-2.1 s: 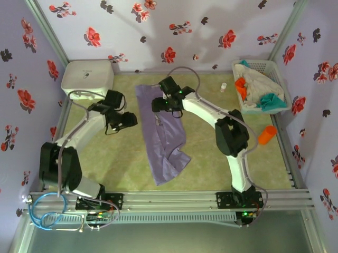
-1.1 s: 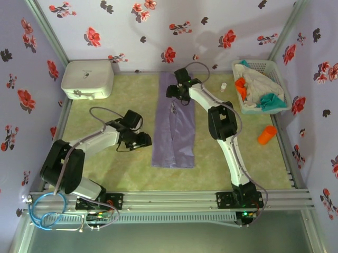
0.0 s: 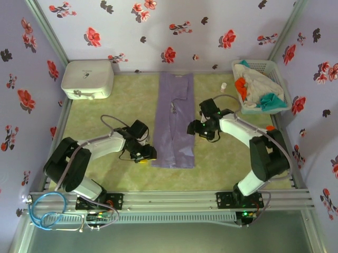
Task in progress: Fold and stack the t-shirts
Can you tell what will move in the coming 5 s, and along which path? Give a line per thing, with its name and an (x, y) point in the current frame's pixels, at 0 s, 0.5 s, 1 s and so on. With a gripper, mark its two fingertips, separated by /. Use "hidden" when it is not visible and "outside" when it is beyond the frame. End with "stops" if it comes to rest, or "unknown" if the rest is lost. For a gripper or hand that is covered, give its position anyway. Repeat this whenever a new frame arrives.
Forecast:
purple t-shirt: (175, 122) (175, 122) (175, 122) (175, 122) (175, 122) (175, 123) (175, 127) (174, 123) (174, 116) (174, 112) (174, 110)
robot's left gripper: (147, 160)/(155, 159) (151, 161)/(157, 160) (154, 162)/(158, 161) (154, 163)/(158, 162) (154, 162)/(156, 162) (155, 163)/(155, 163) (157, 168)/(157, 168) (157, 159)/(157, 159) (156, 140)/(156, 140) (154, 125)/(154, 125) (157, 115)/(157, 115)
robot's right gripper: (190, 133)/(201, 136) (193, 149)/(203, 153) (191, 161)/(198, 164) (190, 161)/(195, 163) (193, 164)/(193, 164) (195, 163)/(195, 163) (197, 168)/(197, 168) (200, 155)/(200, 155) (194, 135)/(194, 135) (194, 120)/(194, 120) (192, 113)/(192, 113)

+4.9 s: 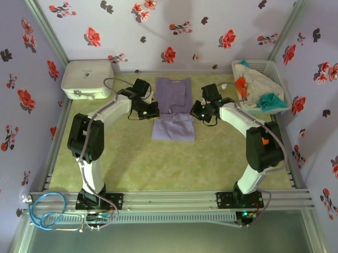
robot's left gripper: (158, 116)/(158, 116) (157, 118)/(157, 118) (156, 118)/(159, 117) (149, 118)/(156, 116) (157, 125)/(163, 122) (162, 119)/(168, 116) (158, 103)/(164, 101) (146, 128)/(154, 125) (148, 136)/(156, 134) (153, 137)/(159, 135) (152, 138)/(159, 136)
robot's right gripper: (192, 115)/(192, 115) (192, 113)/(192, 113) (190, 114)/(193, 116) (189, 110)/(198, 117) (181, 112)/(190, 119) (178, 109)/(187, 117) (182, 99)/(190, 107) (188, 113)/(198, 120) (191, 132)/(200, 136) (188, 137)/(196, 140) (189, 137)/(195, 139)

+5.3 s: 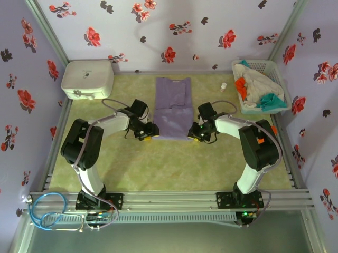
purple t-shirt: (174, 110) (173, 109) (172, 108) (172, 109) (172, 112) (172, 118) (173, 121) (173, 115) (173, 111) stops
robot's left gripper: (151, 138)/(158, 135) (149, 139)/(157, 137) (152, 136)/(158, 133) (155, 134)/(156, 133) (154, 136)/(154, 136) (156, 145)/(156, 145) (155, 146)/(155, 146) (154, 131)/(154, 131) (155, 119)/(155, 119) (156, 111)/(156, 111) (155, 105)/(155, 105)
robot's right gripper: (190, 137)/(193, 138) (190, 134)/(190, 134) (190, 133)/(190, 133) (190, 133)/(190, 133) (191, 134)/(191, 134) (191, 144)/(191, 144) (195, 143)/(195, 143) (194, 132)/(194, 132) (194, 116)/(194, 116) (194, 108)/(194, 108) (193, 102)/(193, 102)

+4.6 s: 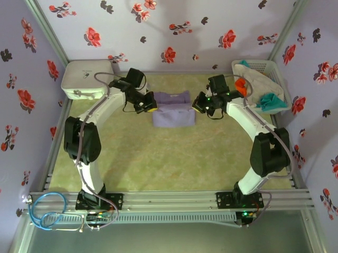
robot's left gripper: (156, 109)/(156, 109) (156, 104)/(156, 104) (155, 100)/(155, 100) (151, 96)/(155, 94) (148, 95)/(153, 92) (165, 104)/(169, 101) (148, 106)/(153, 104) (145, 100)/(154, 97) (150, 106)/(158, 103) (154, 110)/(160, 108) (156, 110)/(159, 109)
robot's right gripper: (194, 107)/(194, 107) (193, 101)/(193, 101) (192, 98)/(192, 98) (188, 91)/(193, 96) (188, 91)/(194, 99) (177, 93)/(183, 101) (179, 97)/(184, 105) (183, 95)/(191, 103) (193, 109)/(206, 117) stops

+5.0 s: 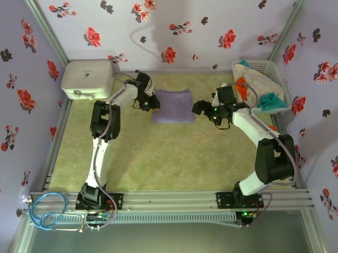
purple t-shirt: (173, 107) (166, 113) (138, 127) (117, 130) (100, 129) (93, 128) (91, 128) stops
robot's left gripper: (156, 110)/(159, 109) (149, 119)/(149, 119) (122, 127)/(122, 127) (98, 128)/(98, 128) (82, 126)/(83, 126) (76, 124)/(76, 124) (74, 127)/(74, 127) (67, 126)/(78, 127) (74, 112)/(88, 112) (90, 102)/(111, 101) (97, 115)/(116, 116)
robot's right gripper: (194, 111)/(207, 118) (194, 111)/(207, 119) (195, 114)/(208, 122) (195, 113)/(208, 120) (194, 114)/(207, 121) (193, 115)/(205, 122) (193, 117)/(205, 124) (192, 117)/(205, 124) (195, 116)/(210, 122) (210, 109)/(228, 112) (220, 119)/(240, 121)

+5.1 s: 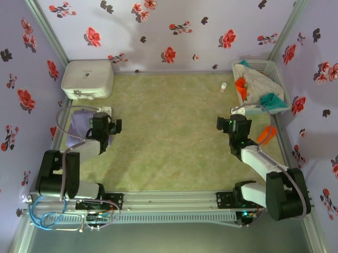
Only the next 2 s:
robot's left gripper: (98, 119)/(116, 120) (93, 119)/(112, 118) (89, 119)/(107, 116) (96, 119)/(114, 119) (96, 116)/(114, 116)

